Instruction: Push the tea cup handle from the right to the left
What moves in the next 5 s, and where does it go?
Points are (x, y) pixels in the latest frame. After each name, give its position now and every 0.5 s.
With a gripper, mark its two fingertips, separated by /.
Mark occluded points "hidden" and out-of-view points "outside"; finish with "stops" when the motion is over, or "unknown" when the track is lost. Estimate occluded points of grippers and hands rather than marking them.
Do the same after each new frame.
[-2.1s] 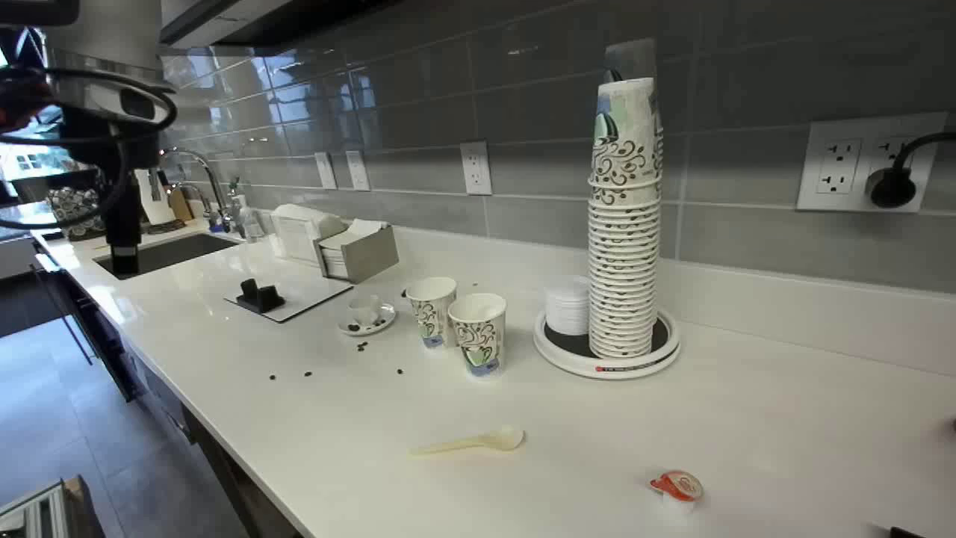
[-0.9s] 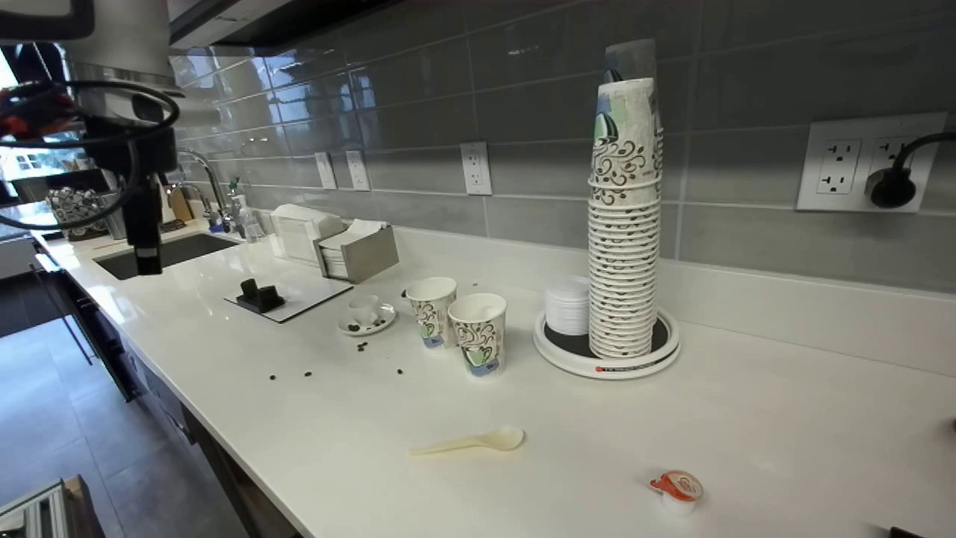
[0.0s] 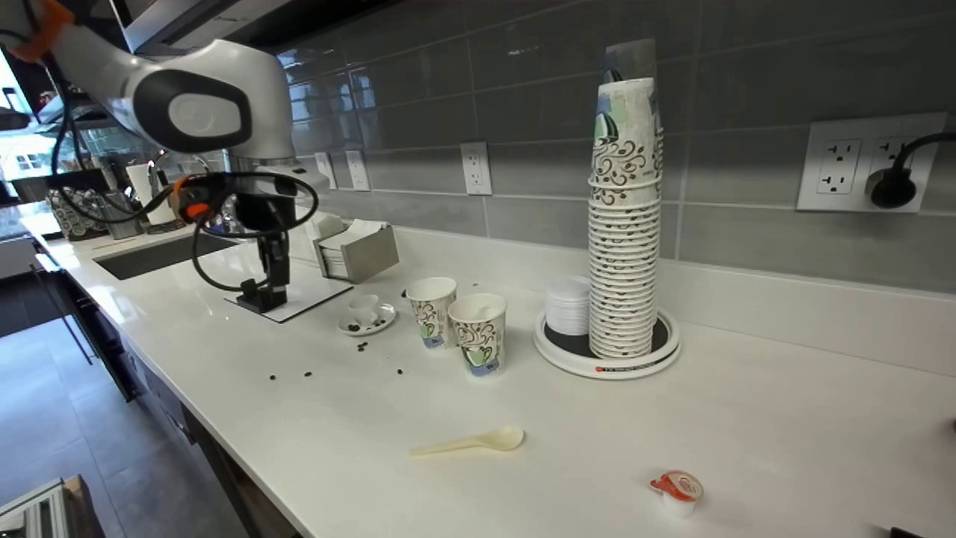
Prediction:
gripper: (281, 304)/(278, 295) (329, 313)/(329, 313) (333, 313)/(333, 313) (333, 319)/(333, 319) (341, 323)/(341, 322) (355, 325)/(355, 325) (366, 323)/(366, 322) (375, 322)/(375, 322) (382, 317)/(382, 317) (380, 316)/(380, 316) (387, 313)/(387, 312)

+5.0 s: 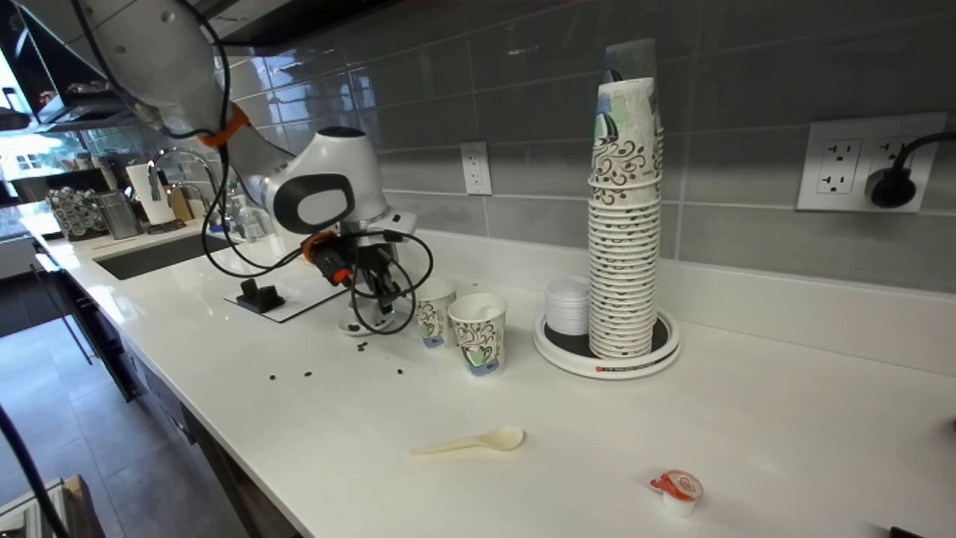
gripper: (387, 313)/(387, 312) (383, 311)/(383, 310) (380, 306)/(380, 305) (381, 309)/(381, 308) (380, 305)/(380, 304) (375, 302)/(375, 302) (371, 302)/(371, 302) (377, 291)/(377, 290) (374, 288)/(374, 288) (331, 280)/(316, 266) (312, 275)/(280, 241)

